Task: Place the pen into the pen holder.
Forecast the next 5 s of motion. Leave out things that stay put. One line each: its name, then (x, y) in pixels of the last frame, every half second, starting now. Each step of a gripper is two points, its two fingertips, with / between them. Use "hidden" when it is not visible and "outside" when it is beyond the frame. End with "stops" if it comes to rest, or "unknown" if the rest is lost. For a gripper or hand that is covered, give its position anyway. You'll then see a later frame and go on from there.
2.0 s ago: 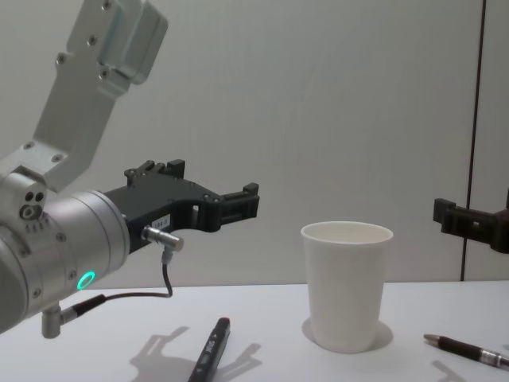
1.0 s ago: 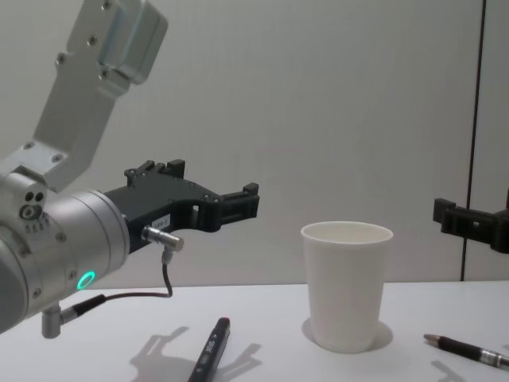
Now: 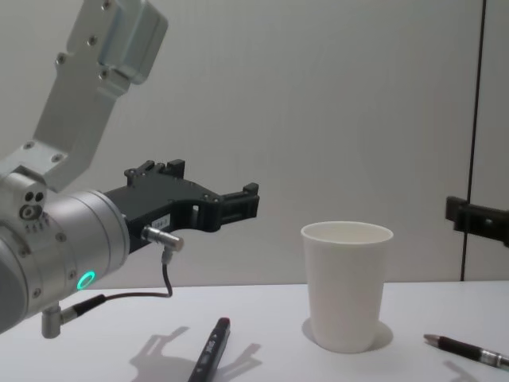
right gripper: (453, 207)/(507, 196) (493, 223)/(507, 212) outside (507, 294)/(507, 280) (486, 327)/(507, 311) (476, 353)/(507, 335) (468, 364)/(507, 344) (467, 366)/(507, 346) (468, 365)/(507, 346) (470, 363)/(505, 346) (473, 360)/(502, 346)

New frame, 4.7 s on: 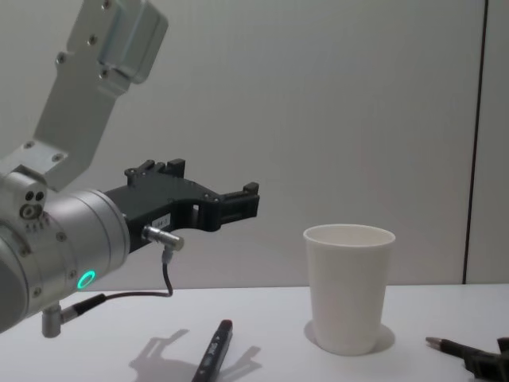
black and silver ballpoint pen: (484, 358) (486, 356) (488, 354) (488, 342) (486, 314) (482, 255) (477, 177) (472, 98) (435, 94) (390, 108) (355, 138)
right gripper: (471, 363)/(504, 346) (474, 358)/(500, 345) (477, 352)/(496, 344) (477, 338)/(492, 332) (474, 309)/(489, 303) (469, 247)/(485, 241) (463, 164)/(480, 158) (457, 80)/(475, 75) (420, 76)/(437, 70) (375, 91)/(391, 84) (339, 122)/(355, 114)

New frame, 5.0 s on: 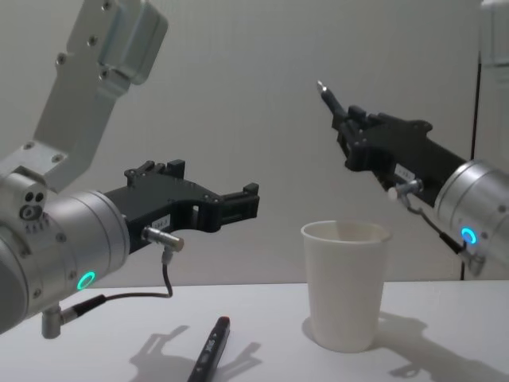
black and silver ballpoint pen: (355, 138) (346, 190) (337, 241) (334, 257) (335, 262) stops
left gripper: (178, 168)/(252, 193) (178, 168)/(252, 193) (178, 168)/(252, 193) (178, 168)/(252, 193) (178, 168)/(252, 193) (178, 168)/(252, 193) (178, 168)/(252, 193) (178, 168)/(252, 193) (177, 172)/(251, 197) (173, 182)/(249, 206) (156, 223)/(237, 247)
right gripper: (339, 122)/(355, 114) (329, 135)/(352, 127) (320, 149)/(348, 141) (310, 154)/(359, 140) (326, 148)/(391, 133) (363, 145)/(430, 133) (387, 160)/(457, 149) (425, 192)/(497, 181) (439, 207)/(507, 195) stops

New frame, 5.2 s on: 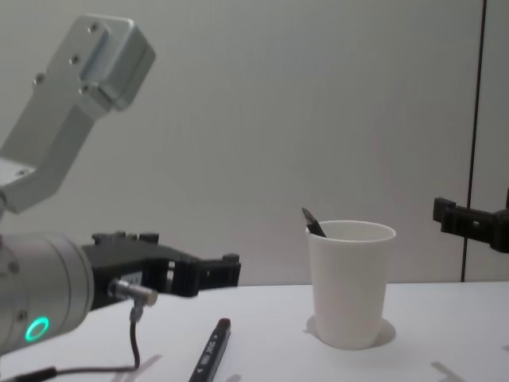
left gripper: (150, 242)/(233, 265) (156, 293)/(242, 315) (163, 322)/(251, 343) (160, 341)/(246, 360) (158, 356)/(246, 372) (159, 368)/(247, 380) (165, 372)/(243, 380) (170, 374)/(237, 380) (176, 373)/(235, 380) (183, 373)/(231, 380) (193, 372)/(223, 378)

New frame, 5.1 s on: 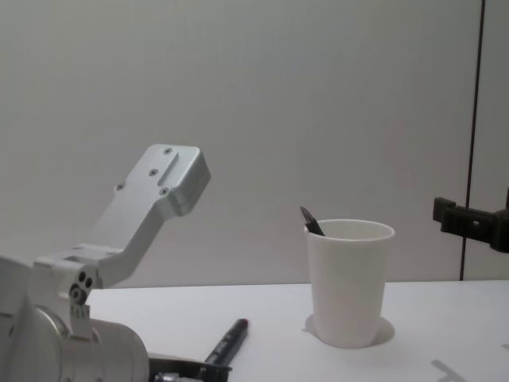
black marker with red ends: (214, 364) (209, 359) (201, 332) (194, 273) (191, 205) (200, 146) (259, 126) (328, 136) (363, 147) (372, 150) (376, 151)
left gripper: (196, 372)/(221, 377) (189, 367)/(216, 373) (181, 338)/(207, 344) (174, 280)/(198, 286) (169, 214)/(192, 220) (176, 158)/(199, 164) (231, 140)/(255, 146) (291, 152)/(315, 159) (322, 163)/(345, 172) (330, 166)/(354, 175) (333, 167)/(357, 176)
right gripper: (441, 208)/(507, 197) (441, 208)/(507, 197) (441, 208)/(507, 197) (441, 208)/(507, 197) (441, 208)/(507, 197) (441, 208)/(507, 197) (441, 208)/(507, 197) (440, 208)/(507, 196) (440, 207)/(507, 196) (445, 182)/(506, 190) (451, 150)/(502, 182)

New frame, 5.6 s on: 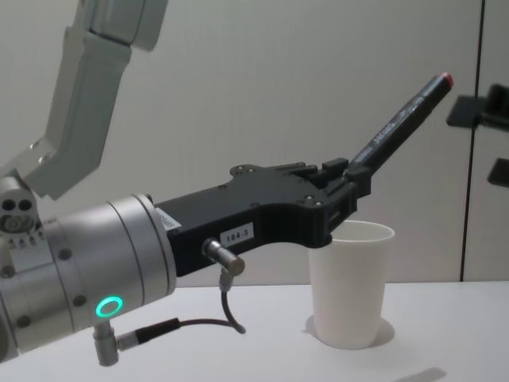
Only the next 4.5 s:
black marker with red ends: (379, 153) (379, 153) (379, 153) (379, 153) (380, 154) (380, 156) (382, 160) (385, 164) (386, 167) (386, 168)
left gripper: (337, 169)/(361, 177) (337, 169)/(361, 177) (337, 169)/(361, 177) (337, 169)/(361, 177) (338, 169)/(361, 178) (339, 169)/(362, 179) (338, 169)/(364, 179) (337, 168)/(366, 180) (329, 166)/(377, 184) (316, 163)/(394, 191)
right gripper: (459, 112)/(498, 173) (423, 95)/(460, 168) (391, 93)/(430, 168) (363, 102)/(404, 173) (359, 115)/(391, 168) (362, 129)/(381, 160) (363, 132)/(380, 159) stops

